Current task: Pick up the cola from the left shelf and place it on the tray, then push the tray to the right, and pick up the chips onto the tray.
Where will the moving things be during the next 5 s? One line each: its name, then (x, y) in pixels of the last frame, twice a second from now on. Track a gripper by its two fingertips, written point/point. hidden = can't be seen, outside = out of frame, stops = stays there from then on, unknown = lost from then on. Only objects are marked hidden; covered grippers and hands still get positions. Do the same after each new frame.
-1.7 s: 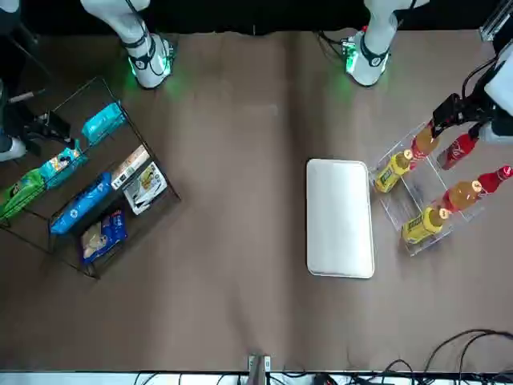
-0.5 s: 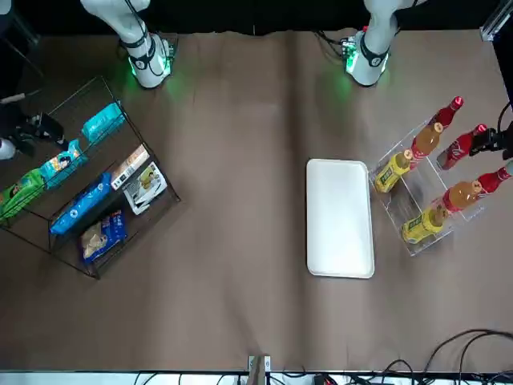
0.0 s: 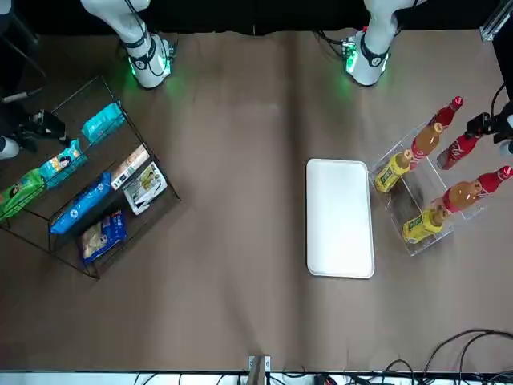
red cola bottle: (459, 148) (461, 149) (462, 149) (456, 153) (419, 171) (382, 189) (353, 208) (348, 213) stops
small teal chips bag: (63, 164) (63, 164) (63, 164) (64, 163) (67, 161) (70, 158) (74, 155) (76, 153) (77, 151) (75, 145) (78, 137)
left gripper: (71, 142)/(67, 148) (72, 146)/(67, 152) (72, 149)/(68, 157) (73, 152)/(69, 161) (76, 150)/(72, 158) (79, 149)/(76, 156) (84, 148)/(81, 154) (83, 148)/(79, 154) (80, 147)/(77, 154) (77, 142)/(74, 150) (80, 133)/(77, 141)
right gripper: (467, 129)/(472, 138) (470, 129)/(475, 137) (473, 129)/(478, 136) (467, 133)/(473, 140) (425, 155)/(431, 161) (383, 176)/(389, 182) (352, 199)/(357, 206) (356, 203)/(361, 211) (386, 164)/(391, 173) (404, 142)/(409, 149) (388, 173)/(392, 180)

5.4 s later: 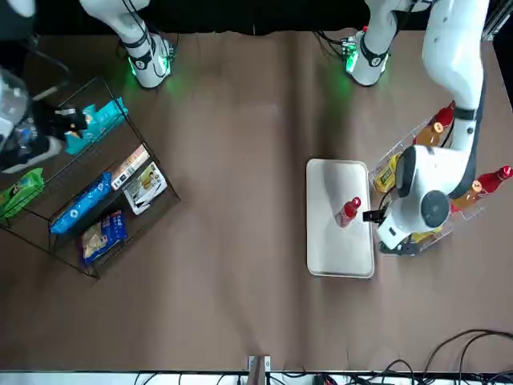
red cola bottle: (348, 213) (348, 213) (348, 213) (347, 214) (334, 212) (296, 203) (264, 192) (255, 189) stops
white rectangular tray: (340, 218) (340, 218) (340, 219) (338, 220) (325, 218) (289, 210) (259, 200) (251, 198) stops
small teal chips bag: (83, 130) (121, 126) (152, 145) (175, 165) (180, 182) (193, 195) (214, 206) (224, 206) stops
left gripper: (87, 124)/(83, 132) (129, 121)/(125, 129) (161, 140)/(157, 147) (185, 162)/(181, 169) (190, 178)/(187, 186) (202, 193)/(199, 200) (222, 206)/(220, 213) (233, 207)/(231, 214) (236, 205)/(233, 212) (234, 203)/(231, 212) (229, 201)/(225, 212)
right gripper: (363, 214)/(366, 220) (362, 216)/(365, 221) (363, 216)/(365, 220) (360, 217)/(363, 221) (347, 215)/(350, 219) (309, 205)/(311, 209) (278, 194)/(280, 198) (275, 200)/(277, 205) (314, 209)/(317, 216) (373, 182)/(377, 189) (416, 142)/(421, 149)

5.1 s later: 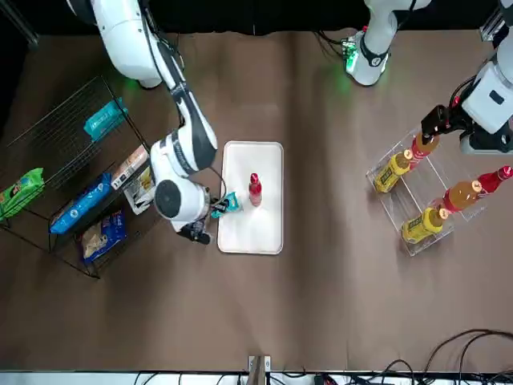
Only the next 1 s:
left gripper: (228, 201)/(224, 212) (172, 187)/(169, 197) (103, 158)/(99, 165)

